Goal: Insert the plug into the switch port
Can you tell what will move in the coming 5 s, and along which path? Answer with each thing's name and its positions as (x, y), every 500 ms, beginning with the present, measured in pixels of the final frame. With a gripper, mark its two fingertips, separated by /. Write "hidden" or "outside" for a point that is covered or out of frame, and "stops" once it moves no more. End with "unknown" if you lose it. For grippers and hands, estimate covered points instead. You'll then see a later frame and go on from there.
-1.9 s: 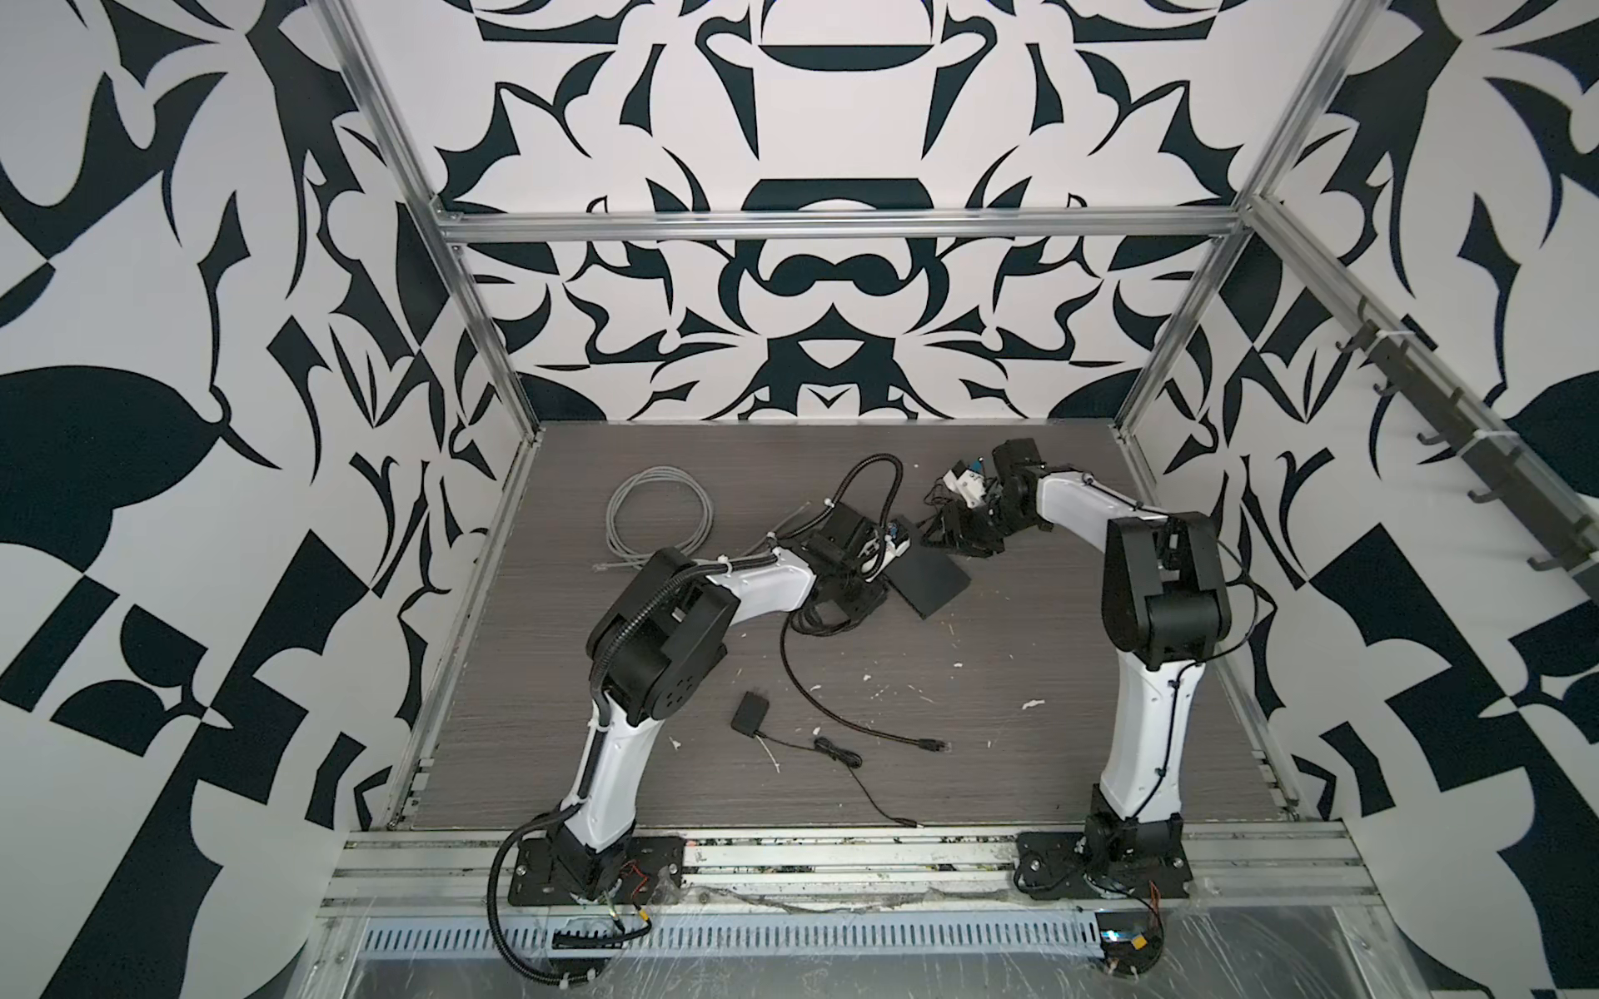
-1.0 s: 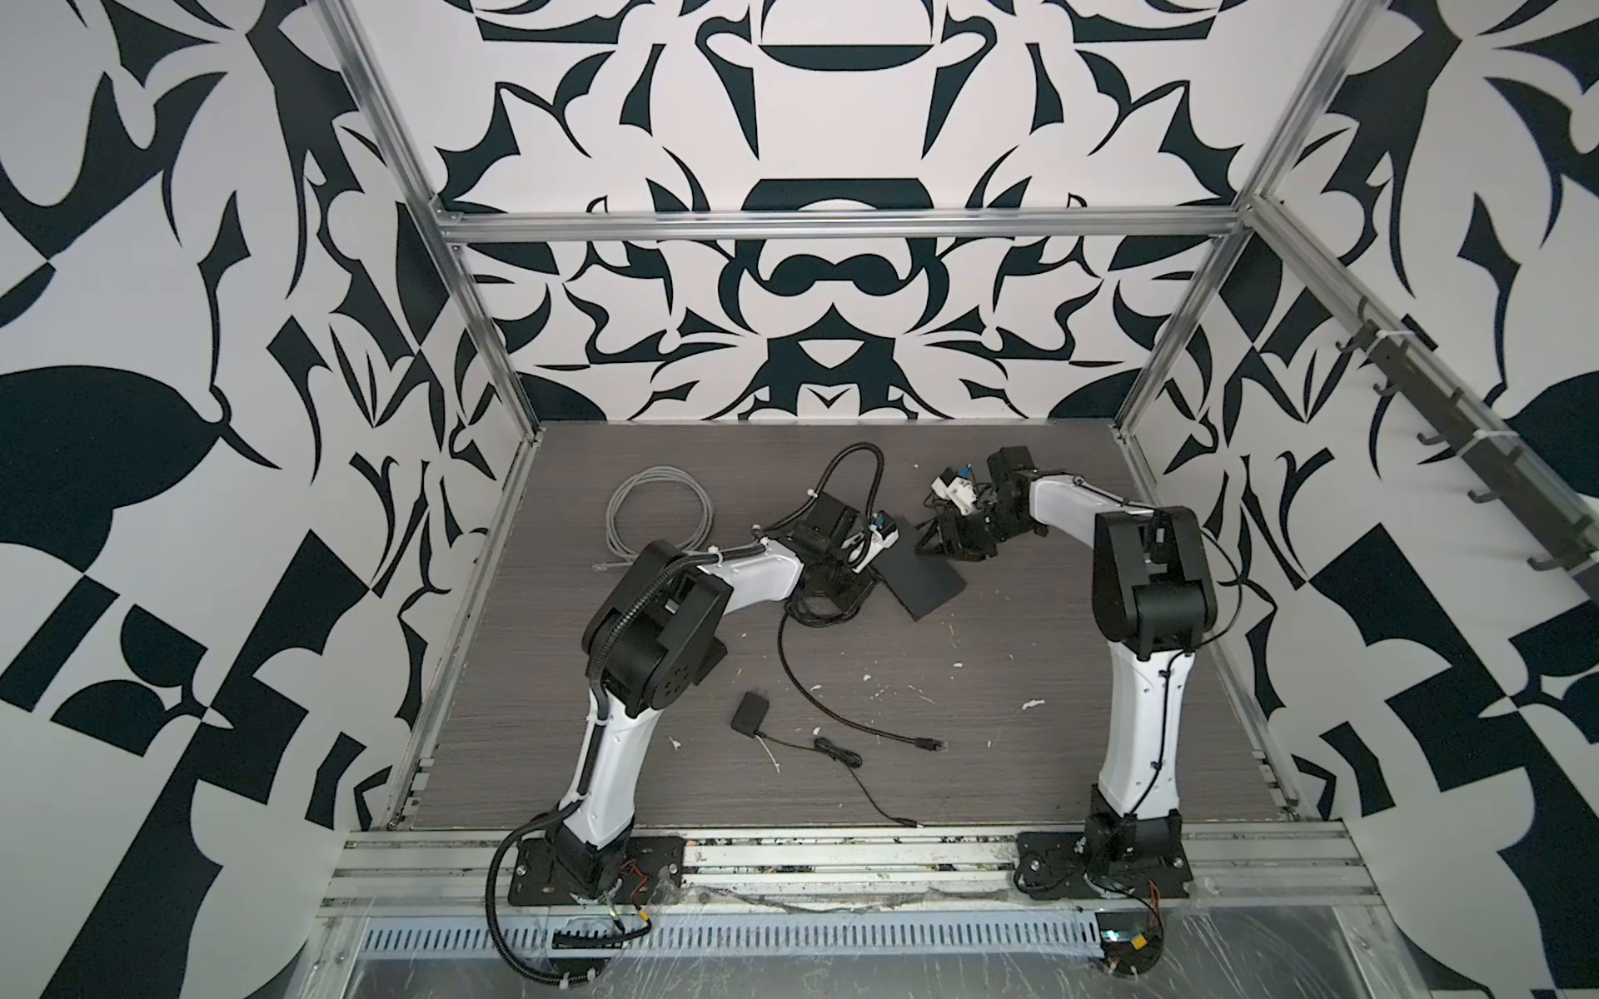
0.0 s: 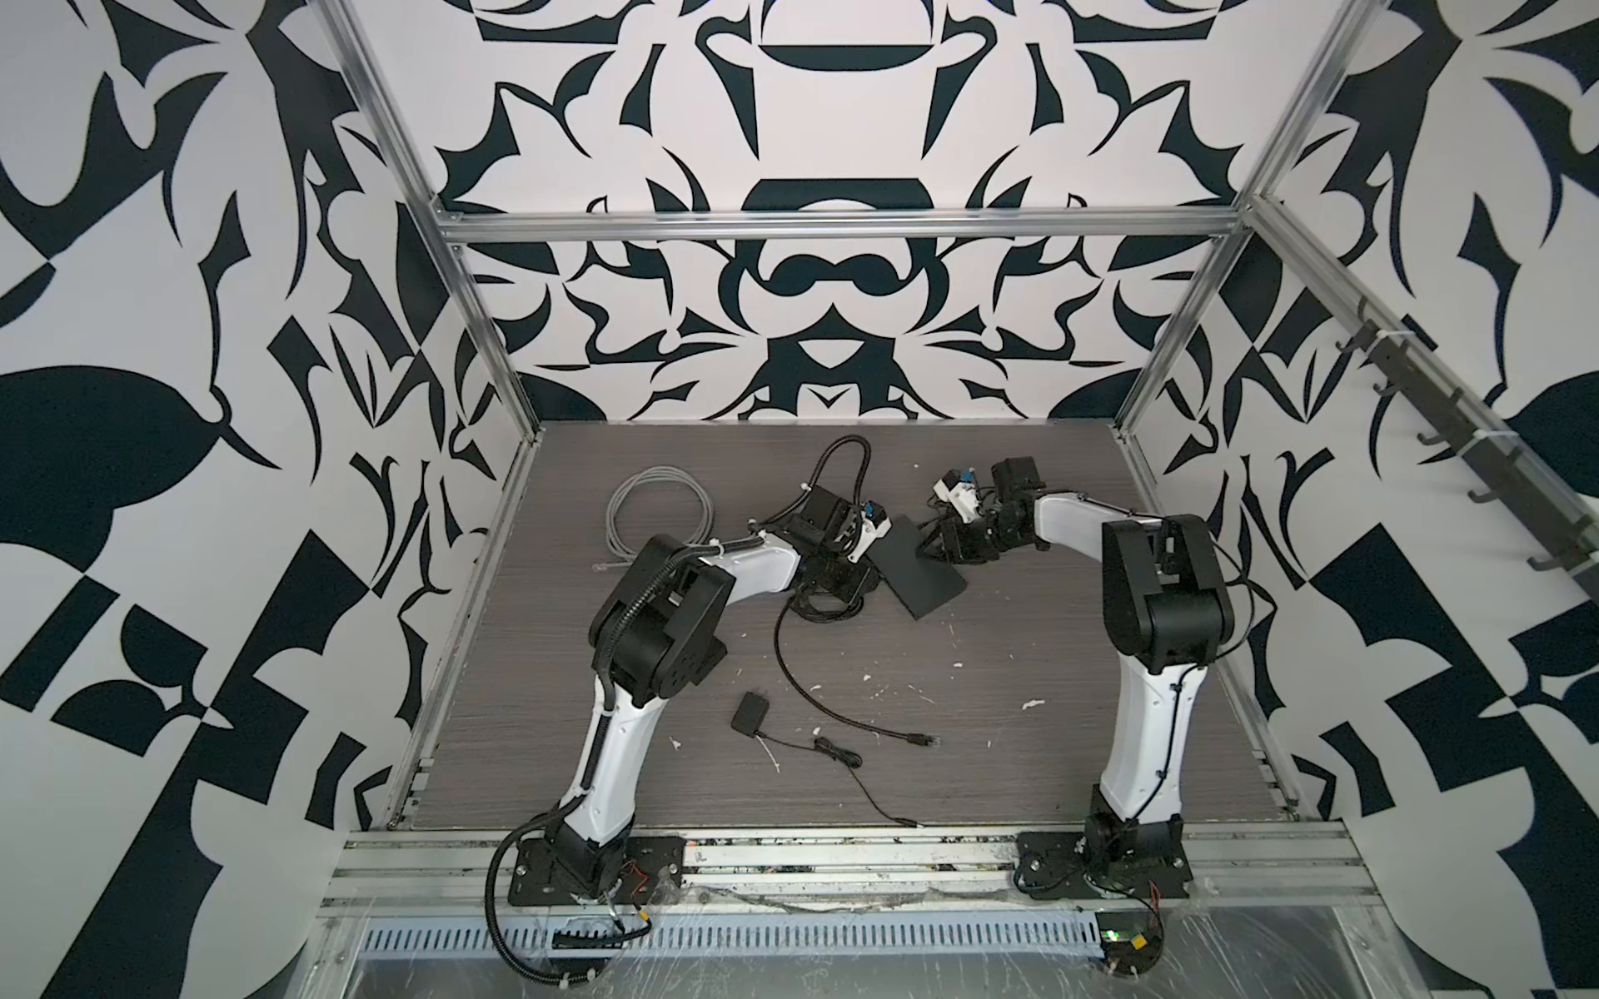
large dark network switch: (914, 572) (924, 566) (936, 571) (938, 576) (944, 568) (958, 557) (974, 545) (992, 539) stops
coiled black ethernet cable: (830, 627) (839, 631) (844, 632) (846, 632) (851, 616) (858, 587) (868, 560) (882, 552) stops
robot's left gripper: (875, 583)/(879, 586) (885, 581)/(889, 583) (901, 571)/(916, 579) (879, 525)/(901, 536) (862, 522)/(885, 530) (862, 522)/(885, 530) (861, 526)/(884, 534) (832, 530)/(857, 535) (827, 564)/(844, 564) (824, 551)/(843, 551) (793, 583)/(817, 582)
robot's right gripper: (914, 559)/(928, 559) (916, 551)/(931, 550) (914, 552)/(954, 554) (922, 560)/(969, 556) (899, 572)/(947, 552) (913, 554)/(958, 537) (944, 529)/(991, 520) (953, 521)/(1001, 514) (918, 521)/(959, 516) (915, 538)/(954, 535) (915, 557)/(952, 555)

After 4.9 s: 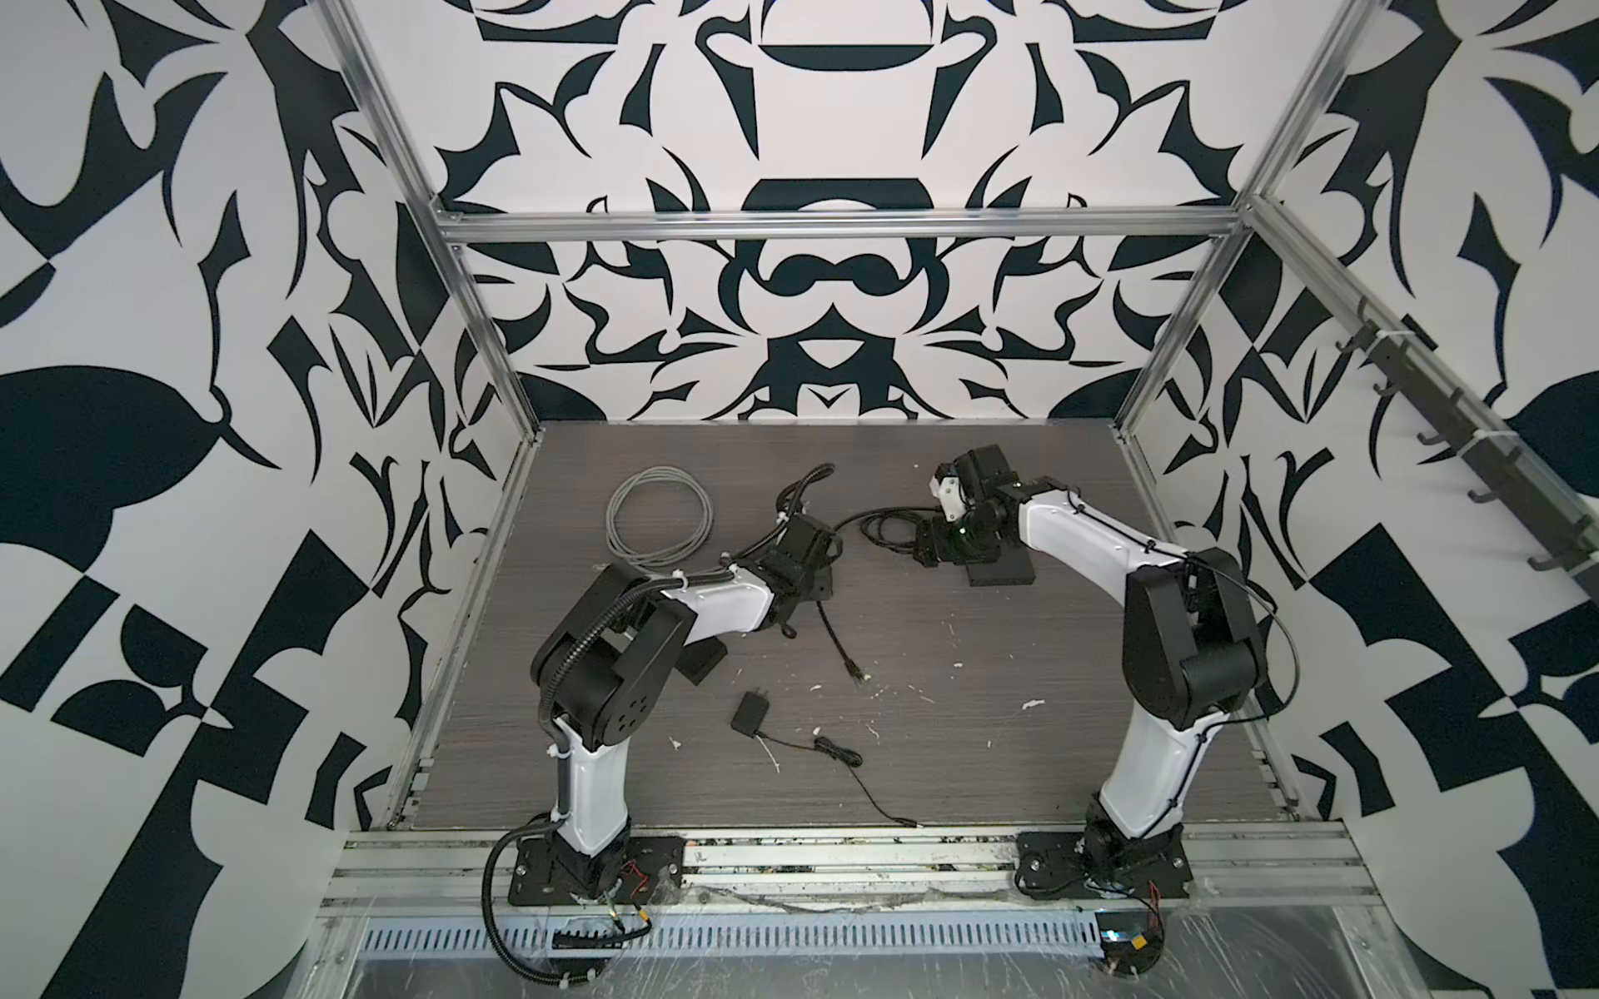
black power adapter with thin cord: (797, 742) (797, 742) (797, 742) (797, 742) (797, 742) (797, 742) (805, 729) (819, 694) (819, 647) (819, 619) (817, 619)
robot's left gripper: (798, 570)/(821, 569) (835, 596)/(858, 594) (869, 577)/(892, 575) (839, 590)/(865, 591) (753, 652)/(788, 651) (732, 693)/(774, 695) (740, 701)/(770, 703) (763, 628)/(785, 630) (775, 564)/(807, 569) (793, 573)/(832, 579) (826, 671)/(859, 677)

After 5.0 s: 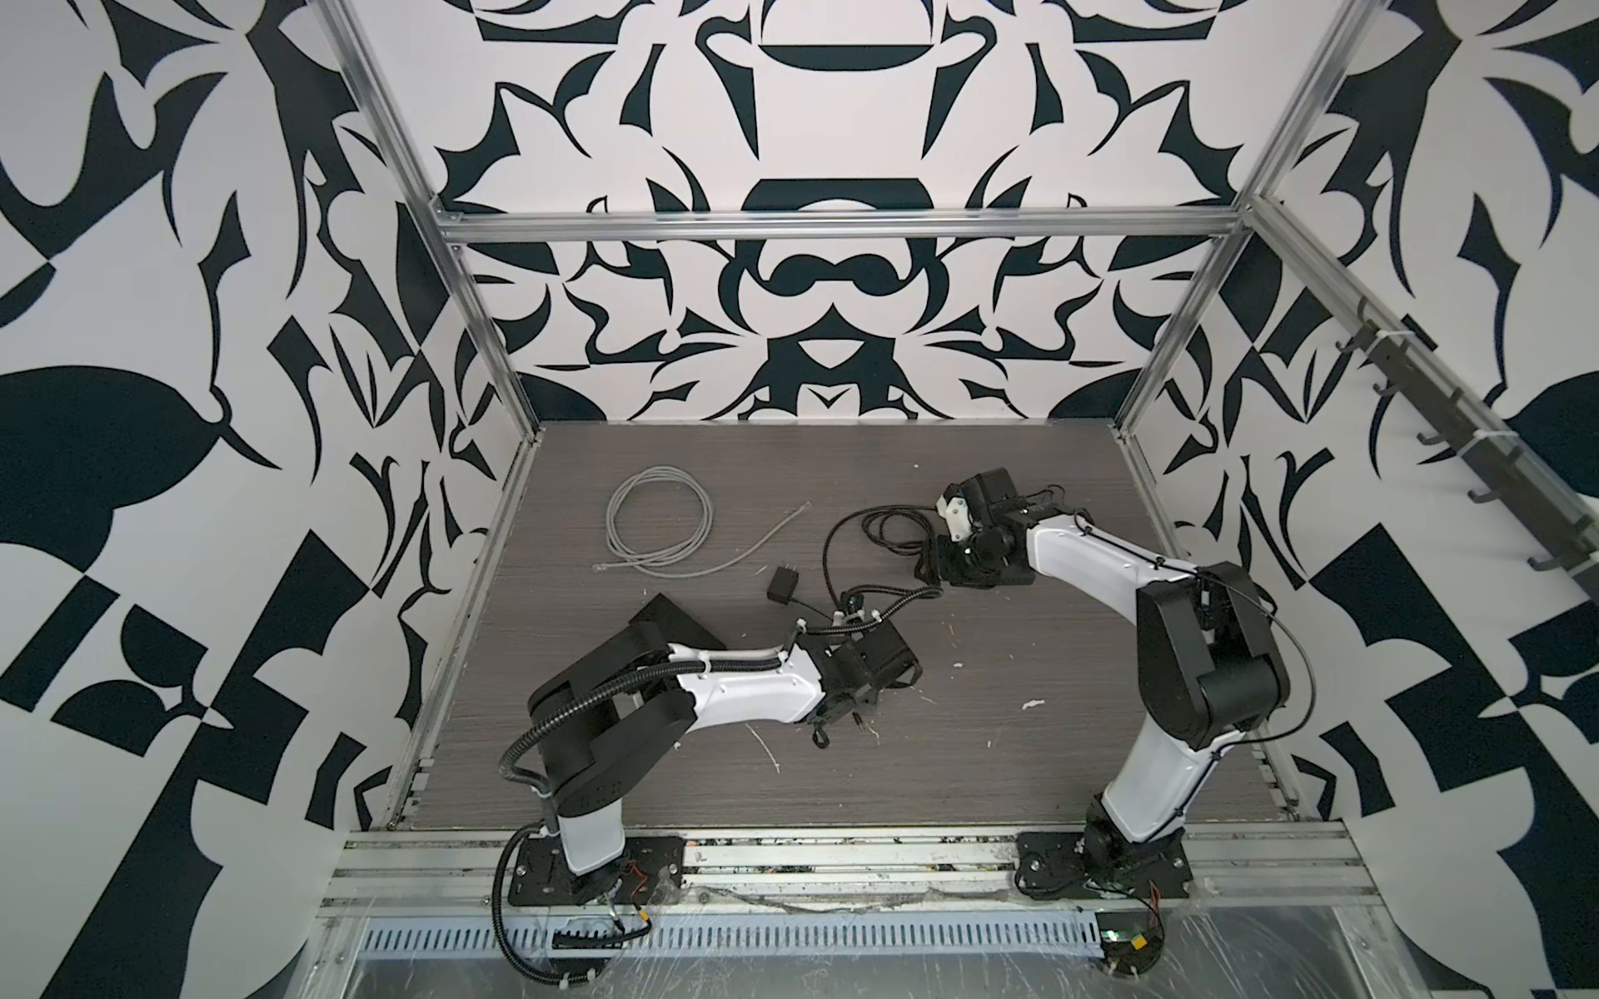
robot's left gripper: (826, 671)/(859, 677) (841, 671)/(853, 673) (843, 663)/(844, 663) (836, 650)/(837, 650) (844, 647)/(844, 647) (825, 640)/(839, 646) (797, 672)/(825, 679) stops
robot's right gripper: (918, 573)/(949, 575) (925, 573)/(951, 576) (915, 601)/(936, 606) (861, 630)/(875, 639) (842, 630)/(849, 636) (842, 630)/(842, 630) (849, 615)/(849, 615) (847, 614)/(847, 614) (849, 613)/(849, 613) (850, 611)/(855, 616) (856, 599)/(882, 590)

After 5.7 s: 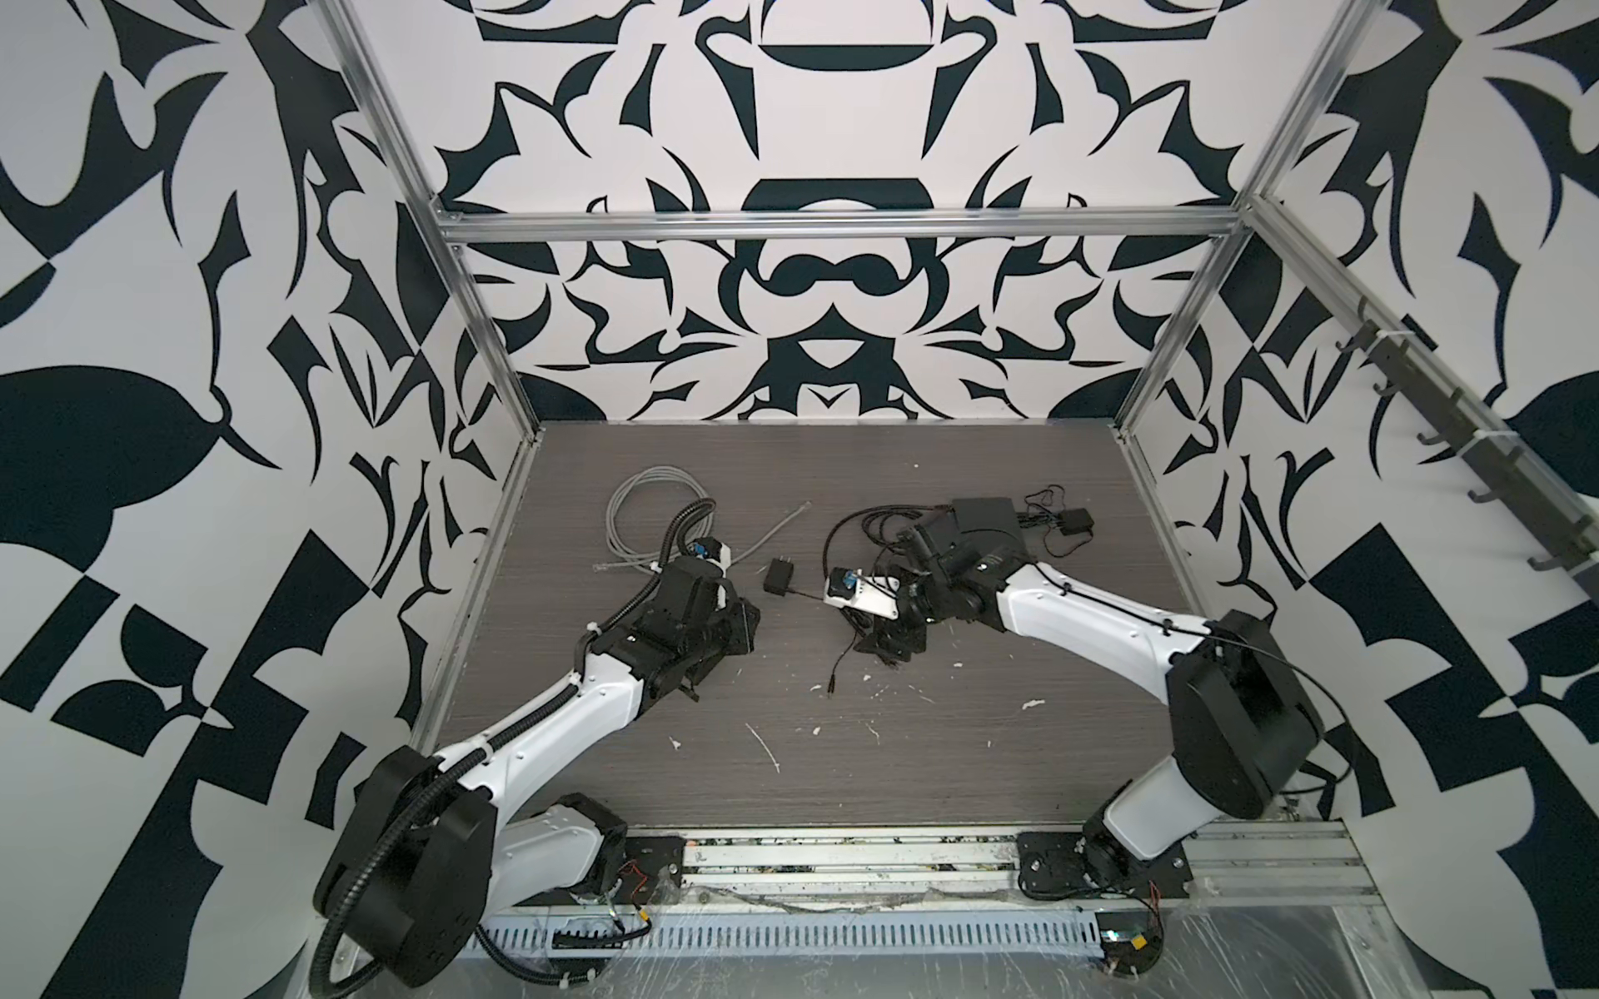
robot's left gripper: (739, 615)/(757, 614) (708, 601)/(726, 594) (695, 594)/(712, 585) (693, 591)/(710, 583) (693, 591)/(710, 583) (719, 605)/(733, 597) (769, 635)/(780, 625) (790, 632)/(800, 622) (795, 631)/(804, 621) stops
robot's right gripper: (857, 650)/(860, 603) (852, 680)/(844, 628) (837, 679)/(830, 646) (818, 680)/(815, 665) (812, 679)/(812, 677) (813, 667)/(812, 666) (811, 648)/(811, 647) (811, 641)/(811, 640) stops

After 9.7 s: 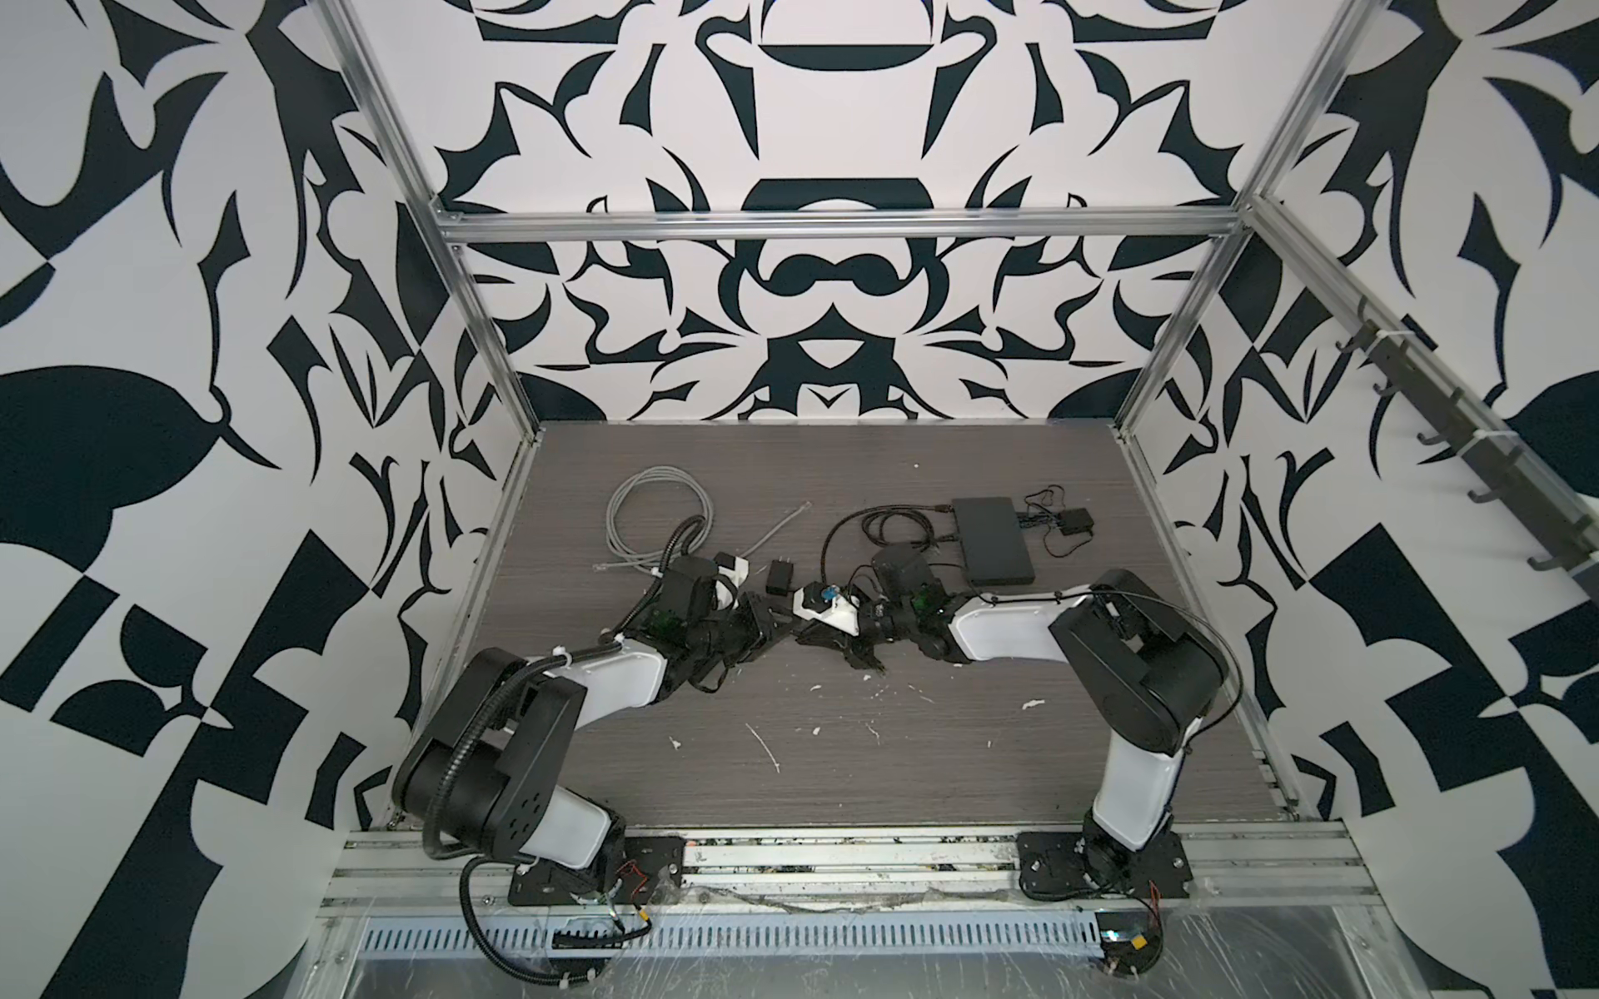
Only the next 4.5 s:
small black network switch: (680, 637) (680, 637) (680, 636) (680, 631) (686, 625) (702, 626) (721, 628) stops
robot's left gripper: (790, 627)/(799, 619) (657, 605)/(685, 578) (612, 643)/(638, 610) (620, 628)/(642, 600) (651, 602)/(672, 581) (695, 587)/(717, 575) (724, 579)/(745, 572) (734, 592)/(755, 587) (724, 605)/(747, 598) (706, 610)/(733, 599)
robot's right gripper: (800, 638)/(800, 638) (779, 624)/(779, 624) (746, 619)/(746, 619) (730, 625)/(730, 624) (727, 649)/(727, 649) (751, 620)/(751, 619) (776, 624)/(776, 624) (798, 617)/(798, 617) (802, 634)/(802, 634) (792, 648)/(792, 648)

